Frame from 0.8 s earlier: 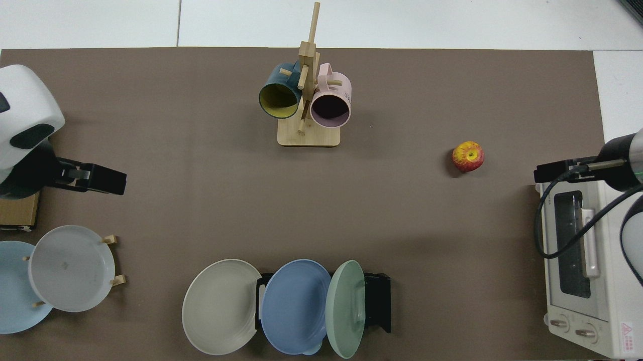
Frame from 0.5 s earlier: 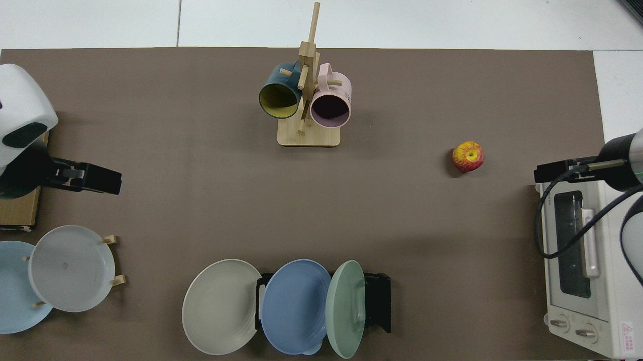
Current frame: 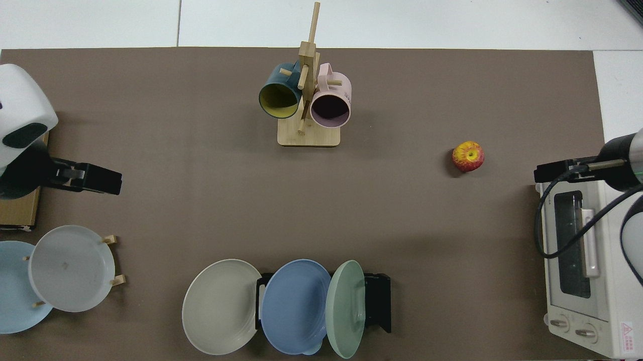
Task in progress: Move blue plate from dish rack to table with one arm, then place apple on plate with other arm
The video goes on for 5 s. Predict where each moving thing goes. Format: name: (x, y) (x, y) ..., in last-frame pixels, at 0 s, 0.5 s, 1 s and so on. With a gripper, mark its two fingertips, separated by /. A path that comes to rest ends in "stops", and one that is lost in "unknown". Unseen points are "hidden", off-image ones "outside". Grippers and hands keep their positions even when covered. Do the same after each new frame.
blue plate: (296, 307) (296, 307) (296, 307) (296, 307) (296, 307) (296, 307) (298, 308) (297, 310) (286, 286) (273, 241) (273, 215)
left gripper: (122, 178)/(120, 191) (139, 196)/(136, 209) (188, 224)/(184, 236) (259, 271)/(255, 281) (278, 287)/(275, 297) (298, 304)/(295, 314) (297, 305)/(293, 316) (295, 306)/(291, 317) (277, 281)/(274, 291) (253, 234)/(252, 245) (249, 209)/(248, 219)
right gripper: (537, 167)/(535, 179) (537, 167)/(535, 179) (537, 167)/(535, 179) (537, 167)/(535, 179) (537, 167)/(535, 179) (537, 167)/(535, 179) (537, 165)/(535, 178) (533, 158)/(532, 170) (512, 143)/(512, 154) (475, 132)/(477, 143) (459, 137)/(461, 152)

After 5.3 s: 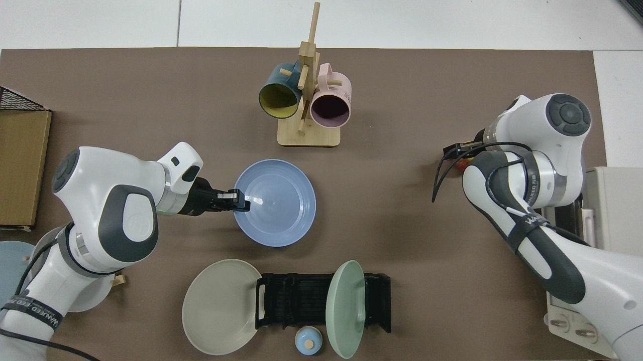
blue plate: (274, 203) (275, 202) (286, 203) (308, 207) stops
red and yellow apple: (467, 156) (467, 156) (462, 155) (436, 152) (389, 167) (329, 190) (312, 202) stops
left gripper: (249, 201)/(249, 209) (251, 200)/(251, 208) (260, 197)/(260, 206) (277, 190)/(276, 199) (262, 183)/(258, 193) (226, 204)/(222, 216) (203, 200)/(199, 214) (197, 191)/(192, 205) (191, 191)/(186, 205) (186, 191)/(181, 205) (166, 187)/(162, 202)
right gripper: (462, 144)/(463, 164) (463, 144)/(464, 164) (457, 143)/(458, 163) (423, 141)/(426, 158) (376, 155)/(377, 172) (319, 179)/(318, 194) (304, 191)/(302, 208) (303, 191)/(301, 210) (309, 176)/(308, 191) (333, 161)/(333, 174) (442, 143)/(443, 157)

